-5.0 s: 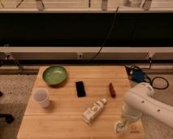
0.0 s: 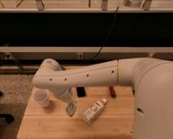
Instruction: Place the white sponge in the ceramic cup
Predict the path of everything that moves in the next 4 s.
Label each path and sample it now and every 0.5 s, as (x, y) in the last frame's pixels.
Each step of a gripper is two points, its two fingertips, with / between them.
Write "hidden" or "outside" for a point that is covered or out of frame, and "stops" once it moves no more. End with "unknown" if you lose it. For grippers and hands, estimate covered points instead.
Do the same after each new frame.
white sponge: (71, 109) (67, 109) (62, 109) (58, 106) (51, 102) (43, 99) (41, 97) (40, 96) (39, 95)
robot's right gripper: (73, 105)/(71, 105) (68, 106)/(66, 106) (62, 106)/(61, 106) (62, 102)/(60, 102) (54, 98)/(52, 98) (46, 94)/(44, 95) (41, 91)/(38, 92) (46, 89)/(31, 93) (49, 89)/(28, 94)

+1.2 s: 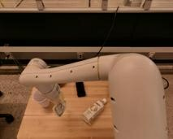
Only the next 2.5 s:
white sponge: (59, 109) (56, 104) (48, 101) (42, 98) (40, 96) (39, 95)
robot's right gripper: (62, 105)/(60, 105) (59, 100)/(57, 100) (51, 97)/(49, 97) (43, 93)/(41, 93) (43, 90)/(34, 92) (49, 89)/(28, 94)

